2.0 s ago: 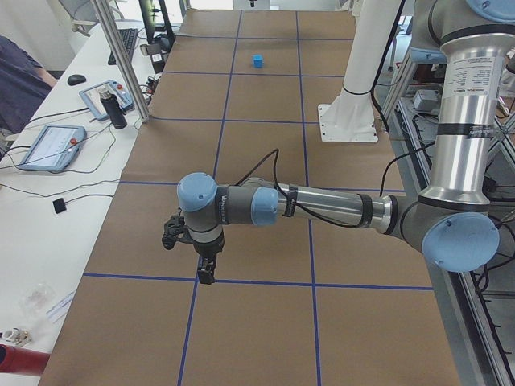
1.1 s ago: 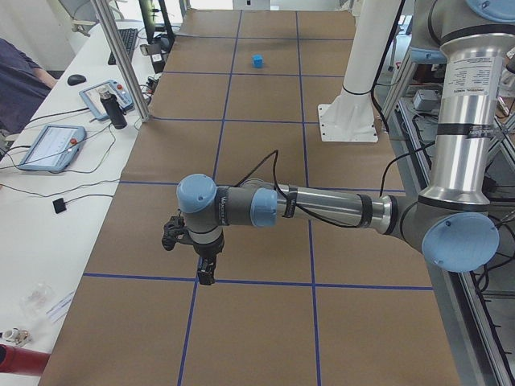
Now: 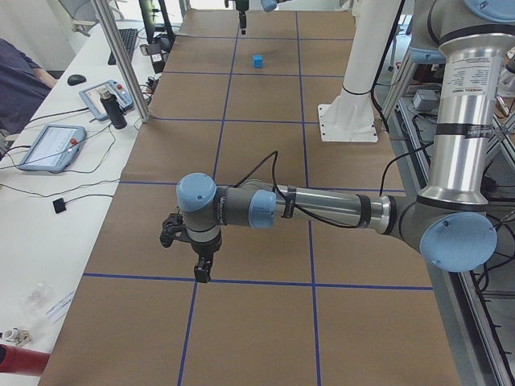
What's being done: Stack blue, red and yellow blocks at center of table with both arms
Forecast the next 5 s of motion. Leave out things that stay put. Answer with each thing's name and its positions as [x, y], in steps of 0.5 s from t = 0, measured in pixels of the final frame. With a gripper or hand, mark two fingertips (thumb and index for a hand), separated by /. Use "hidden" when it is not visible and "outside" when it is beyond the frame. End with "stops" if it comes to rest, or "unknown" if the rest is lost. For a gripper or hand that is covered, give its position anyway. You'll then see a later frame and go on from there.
blue block: [257, 61] [257, 61] [257, 61] [256, 61] [255, 61] [246, 71] [233, 85] [224, 99] [229, 108] [233, 118] [234, 120]
robot's left gripper: [207, 279]/[215, 251] [206, 278]/[215, 250] [205, 278]/[214, 250] [205, 278]/[214, 250] [205, 278]/[214, 250] [204, 277]/[214, 249] [202, 275]/[212, 248] [198, 266]/[208, 240] [197, 268]/[207, 241] [197, 268]/[206, 241] [194, 261]/[202, 235]
robot's right gripper: [244, 36]/[242, 30] [251, 52]/[249, 46] [257, 60]/[255, 54] [260, 64]/[258, 58] [259, 64]/[258, 60] [244, 62]/[244, 58] [230, 83]/[229, 78] [228, 103]/[227, 97] [233, 115]/[232, 109] [235, 120]/[235, 110] [231, 111]/[233, 100]

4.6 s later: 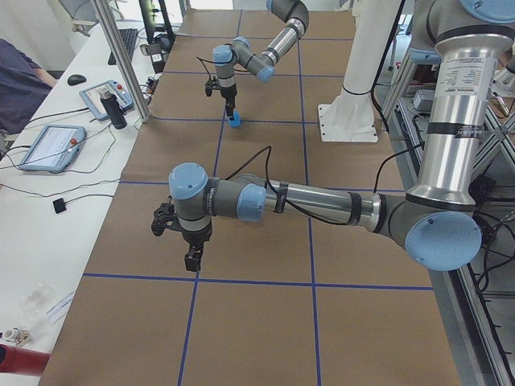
red block: hidden hidden hidden [246, 210] [246, 210] [246, 209] [245, 197] [244, 162] [241, 134] [235, 114] [232, 105]
robot's left gripper: [197, 268]/[206, 241] [195, 254]/[202, 229] [218, 213]/[218, 192] [240, 210]/[238, 191] [248, 215]/[245, 197] [249, 217]/[246, 200] [249, 210]/[247, 199] [247, 175]/[245, 166] [241, 136]/[239, 129] [234, 112]/[231, 106] [237, 108]/[234, 102]
robot's right gripper: [235, 120]/[236, 109] [229, 105]/[231, 95] [218, 72]/[220, 63] [214, 58]/[216, 49] [214, 56]/[216, 47] [215, 55]/[217, 46] [216, 55]/[218, 46] stops

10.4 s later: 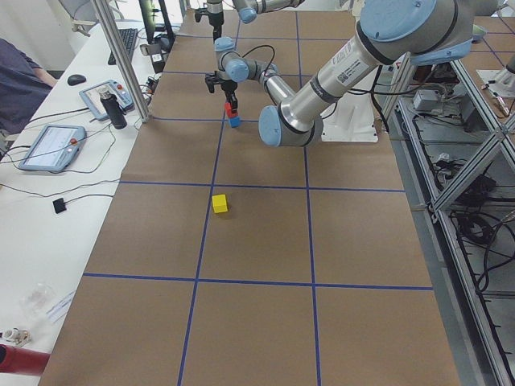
yellow block: [220, 203] [220, 203] [220, 203] [220, 203] [220, 203] [220, 203] [220, 203] [220, 203] [220, 203] [220, 200] [220, 160]
human hand on the left: outside outside outside [35, 84]/[42, 85] [25, 67]/[31, 66] [16, 52]/[22, 51] stops
robot's left gripper: [234, 113]/[231, 107] [234, 114]/[230, 103] [231, 107]/[226, 96] [230, 123]/[228, 109] [227, 164]/[227, 149] [222, 192]/[223, 176] [213, 207]/[213, 190] [212, 210]/[212, 193] [215, 211]/[215, 194] [220, 208]/[220, 198] [222, 177]/[221, 167]

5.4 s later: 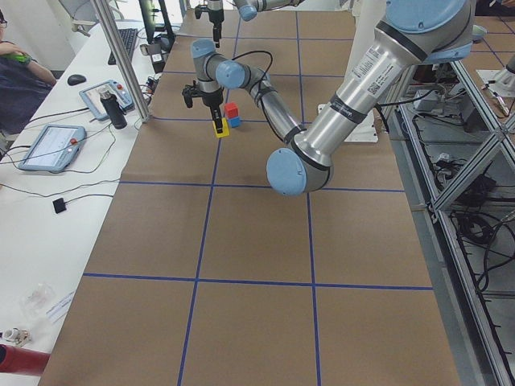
yellow block: [220, 128] [223, 115] [226, 103] [228, 98] [229, 100] stops
human hand on the left: [19, 53]/[26, 54] [19, 59]/[25, 61] [19, 64]/[24, 68] [19, 67]/[25, 71] [20, 67]/[25, 71] [22, 68]/[27, 72] [24, 68]/[29, 72] [23, 65]/[28, 69] [22, 62]/[27, 66] stops
human hand on the right: outside outside [7, 44]/[2, 50] [9, 42]/[5, 48] [13, 39]/[9, 44] [14, 39]/[9, 44] [11, 42]/[7, 46] [12, 38]/[7, 41] [13, 33]/[8, 36] stops
robot's left gripper: [220, 134]/[219, 126] [223, 99]/[219, 93] [225, 99]/[222, 93] [231, 104]/[227, 98] [231, 104]/[227, 98] [229, 105]/[226, 99] [229, 106]/[224, 99] [230, 104]/[223, 93] [227, 110]/[225, 96] [215, 182]/[220, 165] [210, 259]/[220, 236]
robot's right gripper: [219, 49]/[220, 40] [219, 48]/[220, 40] [219, 48]/[220, 40] [219, 48]/[220, 40] [219, 48]/[220, 40] [219, 48]/[220, 40] [219, 48]/[220, 40] [219, 48]/[220, 40] [217, 41]/[218, 33] [224, 25]/[224, 18] [237, 15]/[236, 8]

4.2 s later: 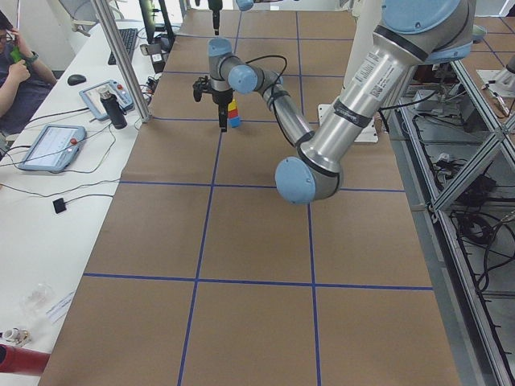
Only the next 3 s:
robot's left gripper: [224, 132]/[225, 117] [211, 216]/[219, 196] [209, 273]/[221, 248] [204, 276]/[217, 251] [207, 281]/[219, 255] [206, 284]/[217, 257] [205, 285]/[216, 258]
robot's right gripper: [218, 36]/[218, 28] [230, 19]/[230, 12] [237, 13]/[238, 6] [239, 3]/outside [243, 3]/outside stops

